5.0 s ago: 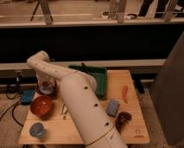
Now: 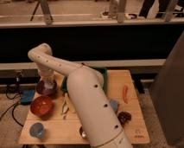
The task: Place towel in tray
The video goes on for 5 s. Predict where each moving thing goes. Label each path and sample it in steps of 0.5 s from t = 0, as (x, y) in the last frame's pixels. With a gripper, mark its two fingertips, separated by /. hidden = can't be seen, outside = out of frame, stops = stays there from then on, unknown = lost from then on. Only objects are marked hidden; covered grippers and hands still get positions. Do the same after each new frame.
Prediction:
small light gray towel: (49, 85) (49, 85) (49, 84) (50, 84) (50, 84) (50, 84) (50, 84) (51, 82) (55, 81) (59, 79) (61, 79)
robot's right gripper: (51, 84)/(45, 84) (51, 83)/(46, 83) (51, 82)/(47, 83) (51, 82)/(47, 83) (51, 82)/(48, 83) (51, 82)/(48, 83) (51, 83)/(48, 83) (51, 81)/(50, 81) (56, 79)/(55, 79) (59, 78)/(58, 78) (61, 78)/(60, 77)

